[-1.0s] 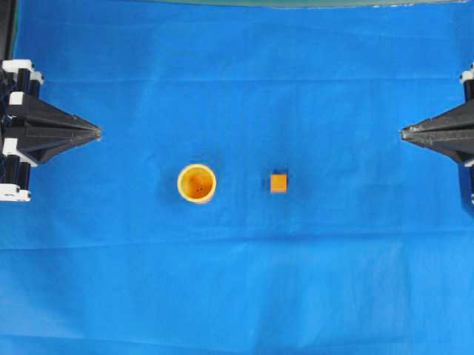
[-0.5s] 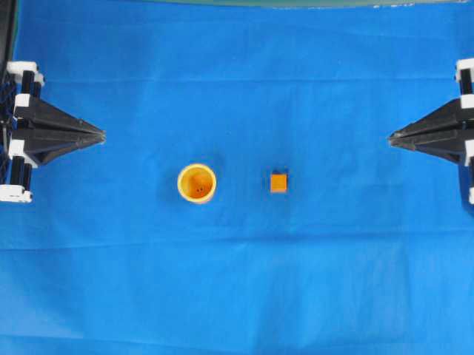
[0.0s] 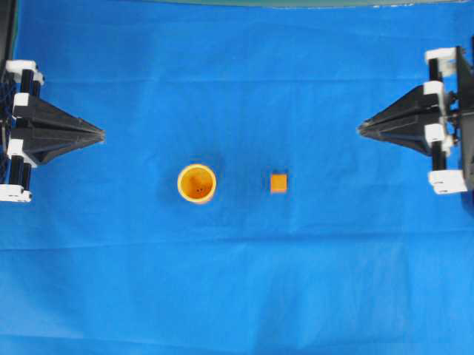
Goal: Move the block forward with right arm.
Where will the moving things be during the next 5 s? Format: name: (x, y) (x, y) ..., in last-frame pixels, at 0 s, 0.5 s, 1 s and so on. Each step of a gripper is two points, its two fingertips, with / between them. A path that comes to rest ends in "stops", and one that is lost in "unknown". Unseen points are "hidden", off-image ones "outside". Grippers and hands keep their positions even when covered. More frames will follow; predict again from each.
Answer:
small orange block: (278, 183) (278, 183) (278, 183) (278, 183) (278, 183) (278, 183) (279, 183) (285, 178) (307, 167) hidden hidden
robot's right gripper: (350, 141)/(350, 122) (309, 172)/(312, 124) (272, 182)/(271, 136) (270, 191)/(268, 145) (265, 207)/(261, 163) (262, 208)/(258, 164) (261, 207)/(257, 168) (266, 201)/(263, 167) (288, 190)/(285, 151) (296, 199)/(290, 156) (298, 245)/(289, 200)

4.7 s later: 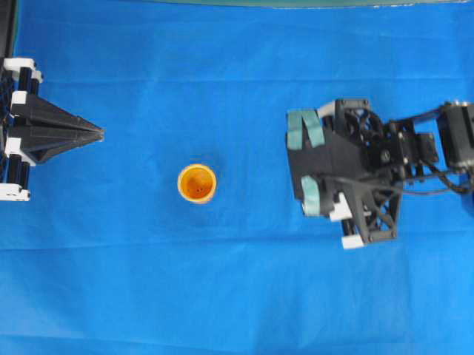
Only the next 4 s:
robot's right gripper: (294, 216)/(286, 171) (303, 266)/(292, 219) (311, 330)/(292, 281) outside/(293, 322) outside outside outside stops

